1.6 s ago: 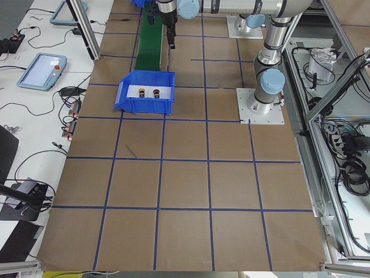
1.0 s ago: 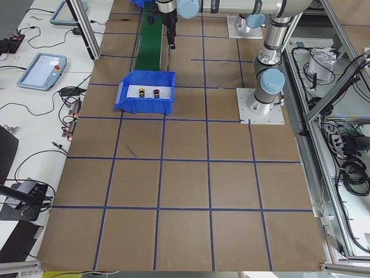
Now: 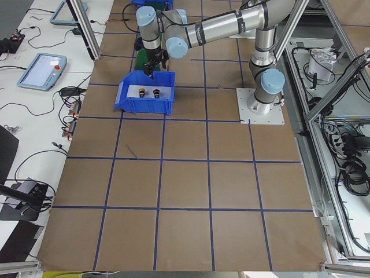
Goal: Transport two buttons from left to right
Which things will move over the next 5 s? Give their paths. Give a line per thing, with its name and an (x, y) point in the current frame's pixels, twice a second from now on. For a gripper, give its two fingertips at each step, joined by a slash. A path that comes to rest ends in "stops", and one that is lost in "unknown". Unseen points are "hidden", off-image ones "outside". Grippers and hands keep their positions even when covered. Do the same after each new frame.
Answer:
red-capped push button: (156, 93) (156, 93) (156, 93) (151, 88) (146, 81) (146, 68) (147, 55) (148, 57) (149, 55) hidden hidden
robot's left gripper: (153, 79)/(164, 70) (148, 93)/(160, 84) (150, 100)/(162, 92) (153, 98)/(158, 94) (144, 83)/(146, 79) (141, 63)/(141, 59) (146, 58)/(147, 55) (150, 61)/(150, 56) (145, 61)/(147, 50) (137, 73)/(144, 62) (135, 87)/(148, 79)

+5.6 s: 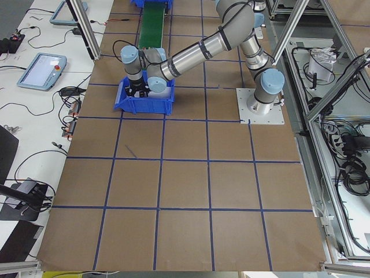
yellow-capped push button: (142, 93) (137, 90) (138, 83) (141, 73) (145, 63) (146, 61) (146, 61) (147, 60) (147, 59) stops
robot's left gripper: (134, 98)/(148, 95) (136, 97)/(142, 95) (136, 78)/(139, 75) (140, 61)/(141, 57) (147, 64)/(148, 60) (149, 63)/(151, 56) (158, 48)/(160, 38) (171, 48)/(173, 38) (174, 47)/(176, 37) (173, 50)/(174, 39) (173, 51)/(174, 40)

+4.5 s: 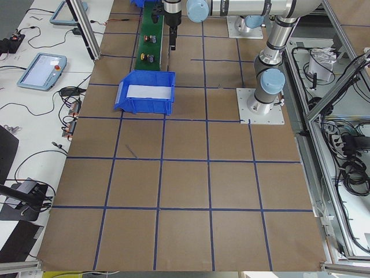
red-capped push button: (150, 39) (150, 37) (151, 36) (151, 35) (151, 33) (151, 32) (151, 31) (151, 30) (151, 28) stops
yellow-capped push button: (147, 57) (147, 56) (148, 54) (148, 53) (148, 51) (149, 50) (149, 48) (149, 47) (149, 46) stops
robot's right gripper: outside outside outside (171, 5)/outside (165, 15)/(166, 7) (162, 19)/(163, 12) (159, 20)/(160, 13) (158, 21)/(159, 14) (158, 23)/(159, 16) stops

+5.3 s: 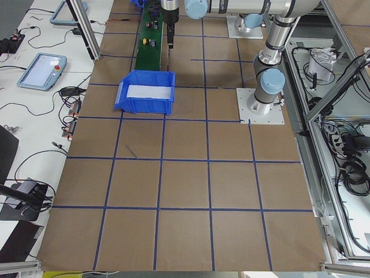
yellow-capped push button: (149, 42) (149, 41) (150, 39) (150, 38) (150, 37) (150, 35) (150, 34) (150, 33) (151, 31) stops
robot's left gripper: (171, 49)/(172, 37) (170, 49)/(171, 38) (170, 49)/(171, 38) (169, 46)/(170, 35) (168, 43)/(169, 32) (169, 41)/(170, 30) stops
robot's right gripper: (157, 26)/(159, 19) (156, 28)/(158, 21) (155, 26)/(156, 22) (151, 12)/(152, 9) outside outside outside outside outside stops

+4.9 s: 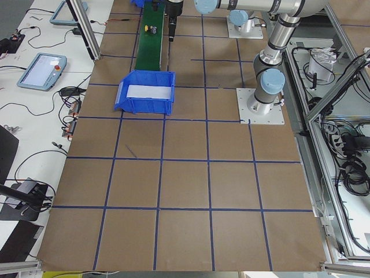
yellow-capped push button: (151, 29) (151, 28) (151, 27) (151, 26) (151, 25) (151, 24) (151, 22) (151, 21) hidden hidden hidden
robot's right gripper: outside outside outside outside (155, 10)/(156, 2) (153, 18)/(155, 10) (152, 24)/(154, 15) (153, 25)/(156, 18) (153, 21)/(154, 18) (151, 9)/(152, 6) outside

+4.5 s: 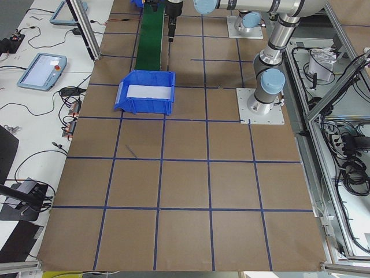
robot's right gripper: (151, 8)/(152, 5) outside outside outside outside outside outside outside outside outside outside

